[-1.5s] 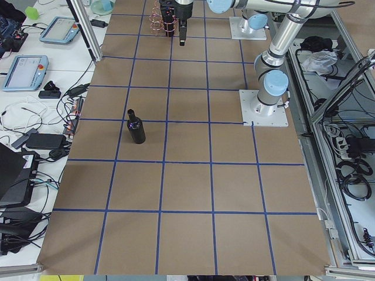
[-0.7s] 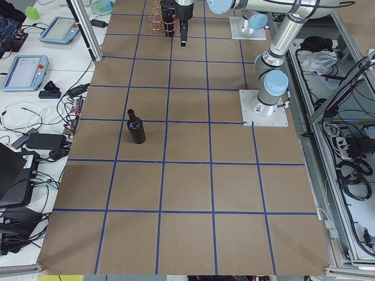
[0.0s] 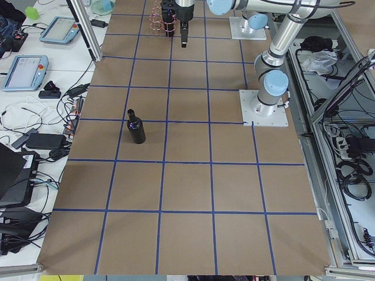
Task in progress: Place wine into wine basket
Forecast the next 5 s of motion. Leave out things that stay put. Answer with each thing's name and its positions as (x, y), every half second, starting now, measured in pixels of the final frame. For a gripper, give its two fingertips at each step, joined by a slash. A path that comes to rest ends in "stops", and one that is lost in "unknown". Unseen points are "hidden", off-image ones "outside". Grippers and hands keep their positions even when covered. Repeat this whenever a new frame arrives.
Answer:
dark wine bottle: (136, 128) (136, 128) (136, 128) (136, 128) (136, 128) (136, 128) (136, 128) (136, 128) (136, 128) (137, 122) (142, 104)
robot's left gripper: (184, 47)/(183, 35) (182, 50)/(182, 38) (173, 66)/(174, 52) (158, 89)/(161, 74) (145, 106)/(149, 91) (135, 119)/(139, 103) (131, 125)/(135, 110) (132, 125)/(136, 112) (133, 122)/(135, 116) (134, 119)/(135, 114) (140, 93)/(141, 88)

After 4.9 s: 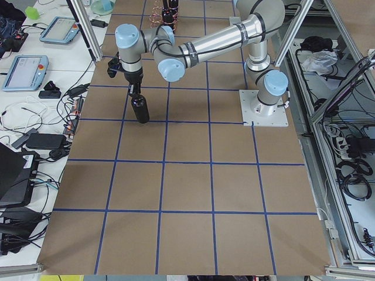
dark wine bottle: (139, 107) (153, 92) (166, 76) (180, 60) (184, 60) (186, 61) stops
robot's left gripper: (137, 98)/(139, 93) (152, 73)/(153, 68) (167, 55)/(168, 51) (180, 48)/(181, 44) (184, 51)/(184, 47) (184, 52)/(184, 48) (181, 49)/(183, 39) (175, 41)/(175, 30) (166, 60)/(167, 48) (165, 75)/(165, 62) (167, 80)/(167, 67)
robot's right gripper: outside outside outside outside outside outside outside outside outside outside (185, 3)/outside

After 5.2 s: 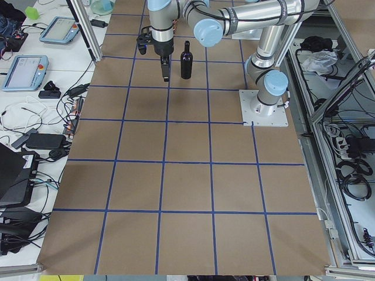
dark wine bottle: (186, 62) (186, 62) (186, 62) (186, 62) (186, 62) (186, 62) (186, 62) (186, 62) (186, 60) (184, 48) (183, 39)
robot's right gripper: (182, 10)/(184, 3) (184, 34)/(188, 26) (187, 47)/(191, 38) (187, 51)/(191, 41) (187, 51)/(190, 43) (185, 51)/(188, 43) (185, 51)/(187, 44) (185, 52)/(187, 44) (186, 51)/(187, 47) (184, 47)/(185, 44) (183, 19)/(184, 15)

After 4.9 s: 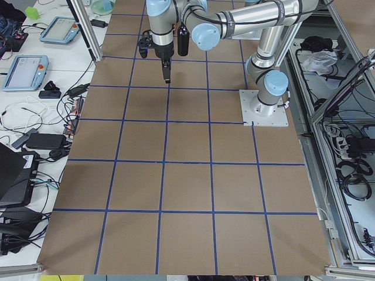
robot's left gripper: (168, 83)/(168, 69) (169, 82)/(169, 68) (168, 69)/(168, 56) (175, 60)/(175, 48) (181, 58)/(181, 46) stops
robot's right gripper: (182, 25)/(183, 22) outside outside outside outside outside outside outside outside outside outside

